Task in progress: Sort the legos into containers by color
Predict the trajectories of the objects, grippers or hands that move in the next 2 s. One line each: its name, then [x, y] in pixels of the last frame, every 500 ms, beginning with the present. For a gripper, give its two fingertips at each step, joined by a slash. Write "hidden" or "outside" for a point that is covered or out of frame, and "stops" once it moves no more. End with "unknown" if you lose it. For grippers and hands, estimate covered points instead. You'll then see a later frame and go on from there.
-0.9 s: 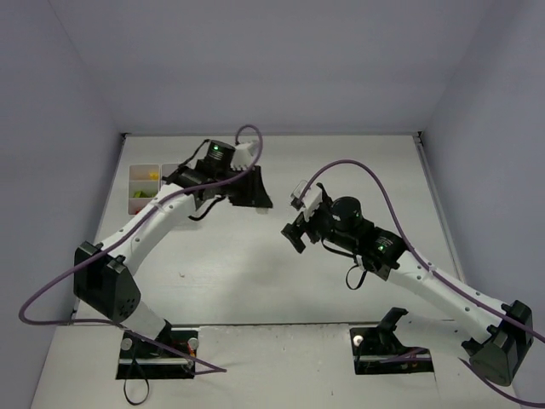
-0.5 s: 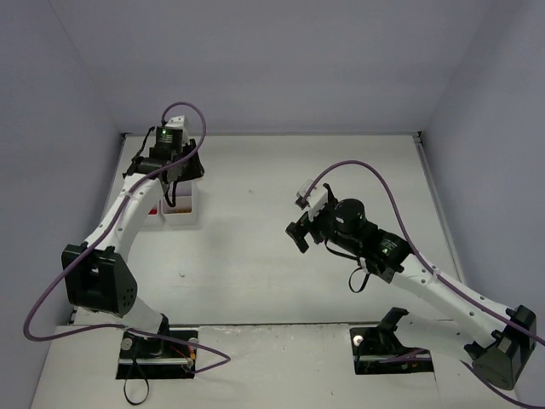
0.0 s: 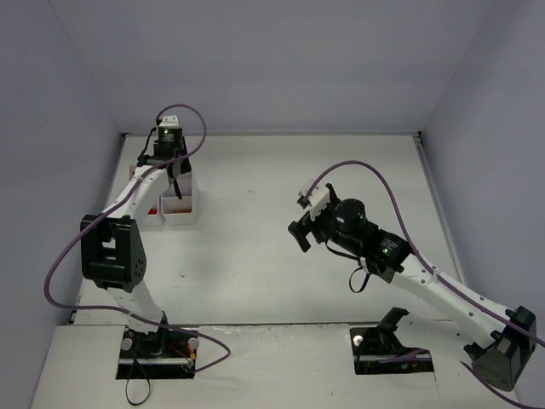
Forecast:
robot's left gripper: [175, 167]/[184, 165] [171, 162]/[183, 160] [167, 165]/[183, 162] [136, 191]/[167, 182] [123, 239]/[154, 228]
robot's right gripper: [290, 229]/[312, 204] [291, 229]/[314, 204] [293, 228]/[316, 204] [304, 190]/[339, 178] [321, 191]/[357, 187]

